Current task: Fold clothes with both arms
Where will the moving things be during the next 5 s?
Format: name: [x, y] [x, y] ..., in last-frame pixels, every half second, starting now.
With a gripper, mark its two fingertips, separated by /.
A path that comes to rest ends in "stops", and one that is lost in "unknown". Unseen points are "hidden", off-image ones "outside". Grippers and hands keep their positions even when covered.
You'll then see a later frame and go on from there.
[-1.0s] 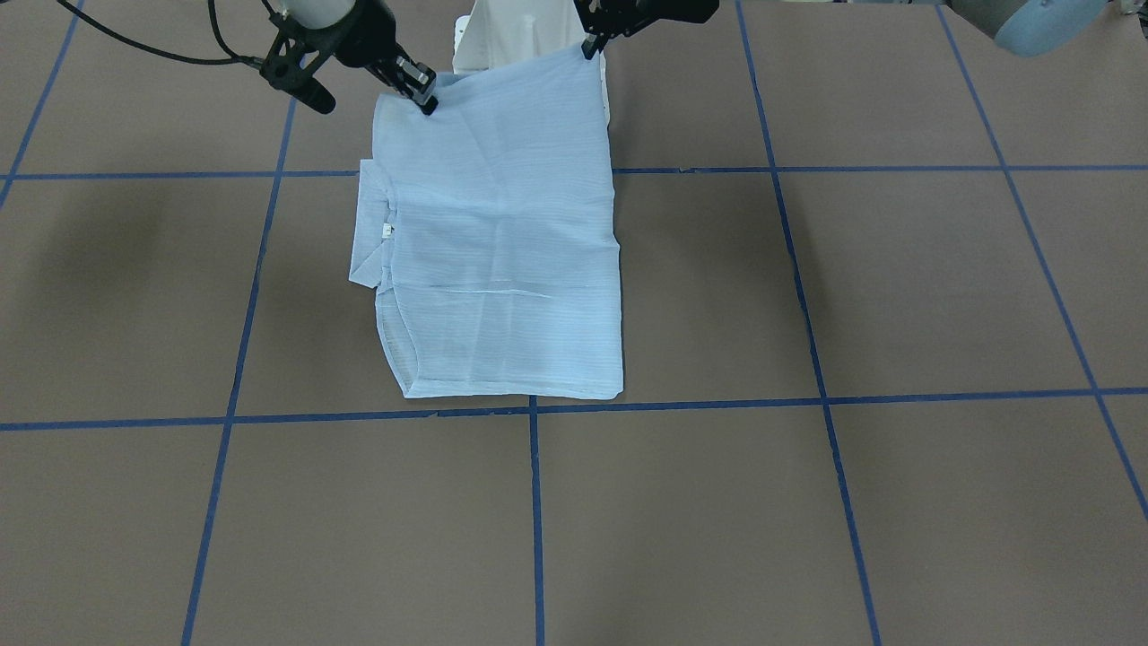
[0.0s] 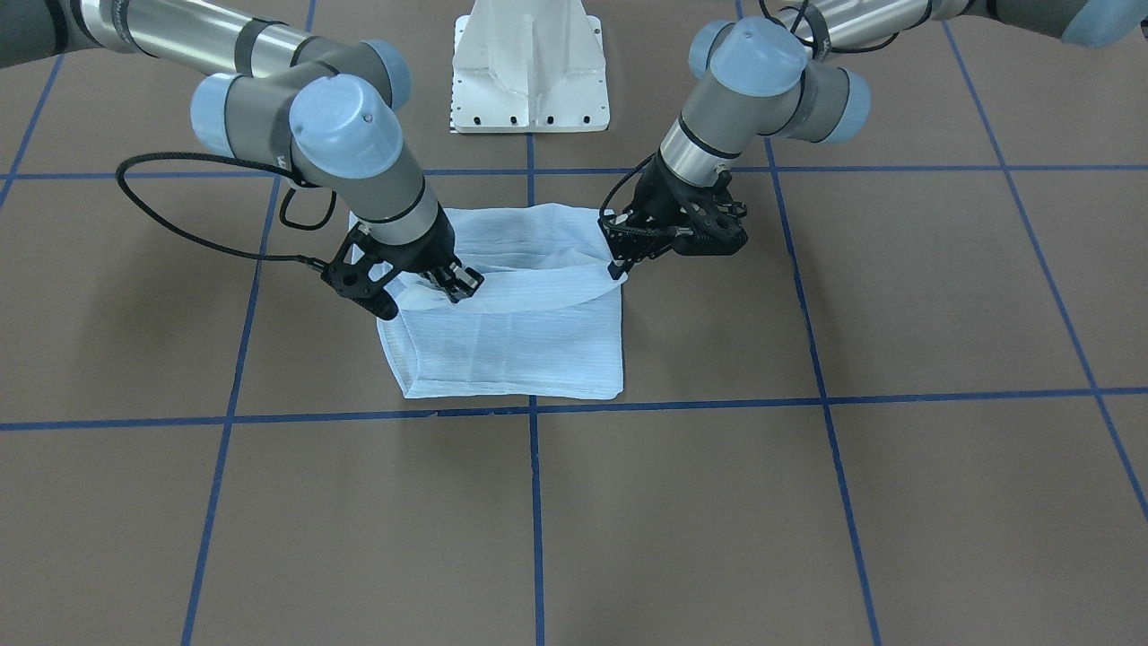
robot's left gripper: [612, 276]/[611, 276] [606, 316]/[606, 316] [611, 336]/[602, 336] [639, 337]/[591, 339] [687, 332]/[634, 336] [717, 325]/[663, 328] [724, 327]/[671, 331] [729, 330]/[676, 334] [841, 360]/[783, 360] [1125, 360]/[1049, 351] outside
robot's right gripper: [455, 295]/[453, 293] [451, 339]/[450, 337] [455, 348]/[445, 342] [475, 362]/[426, 333] [520, 327]/[463, 309] [528, 329]/[465, 326] [509, 362]/[444, 366] [479, 405]/[410, 410] [361, 460]/[281, 468] [108, 483]/[14, 494] outside

